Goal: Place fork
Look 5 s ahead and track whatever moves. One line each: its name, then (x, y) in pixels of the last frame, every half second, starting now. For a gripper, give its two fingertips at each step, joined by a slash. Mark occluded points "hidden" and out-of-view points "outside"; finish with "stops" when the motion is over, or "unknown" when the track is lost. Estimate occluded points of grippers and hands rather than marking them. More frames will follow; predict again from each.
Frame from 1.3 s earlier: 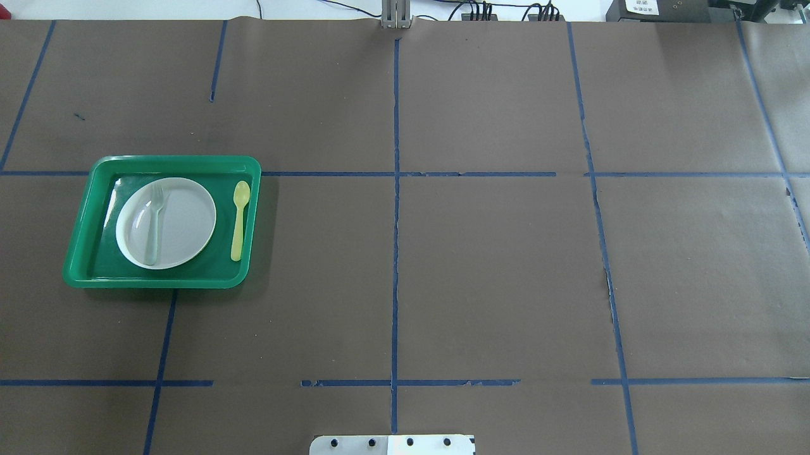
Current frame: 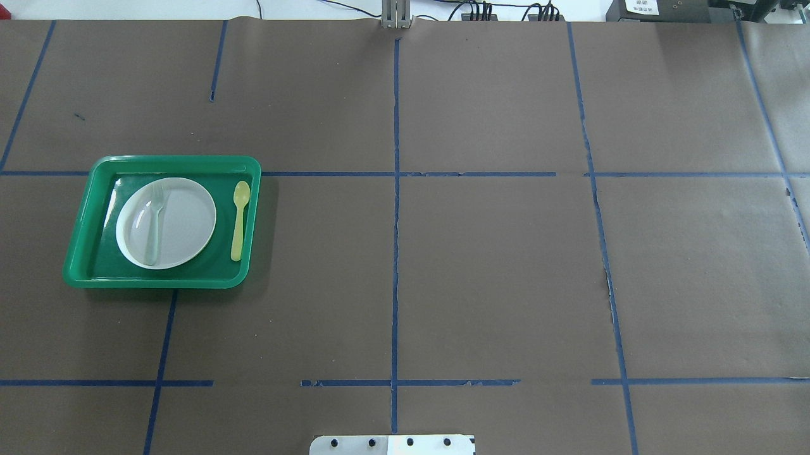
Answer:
pale green plastic fork: (154, 224) (154, 224) (154, 224) (154, 224) (154, 224) (154, 224) (154, 224) (152, 224) (153, 227) (112, 207) (94, 201)
robot's left gripper: outside outside/(37, 184) (88, 205)/(135, 202) (123, 221)/(168, 218) (132, 230)/(172, 228) (135, 235)/(167, 233) (136, 236)/(163, 235) (144, 237)/(158, 236) (150, 238)/(160, 238) (115, 217)/(125, 217) (75, 215)/(85, 215)

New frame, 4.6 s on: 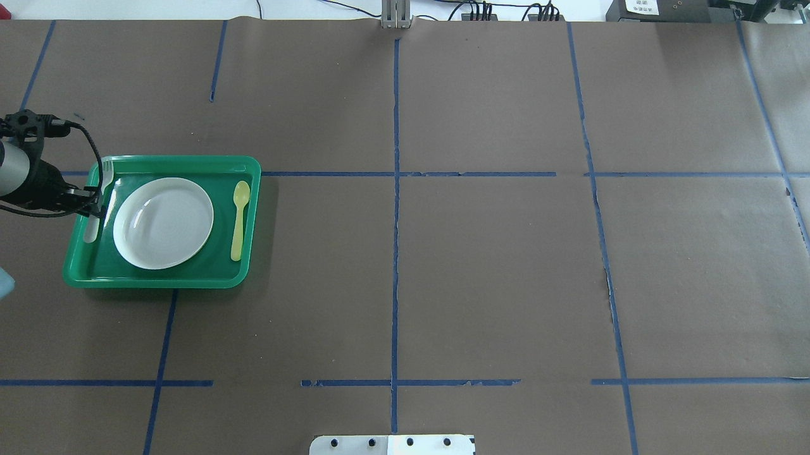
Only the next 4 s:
pale green plastic fork: (99, 200) (92, 201) (85, 202) (95, 208) (104, 214) stops
robot's left gripper: (95, 214)/(105, 214) (76, 215)/(86, 216) (79, 216)/(89, 216) (82, 219)/(94, 219) (61, 218)/(108, 218) outside/(49, 204) outside outside outside

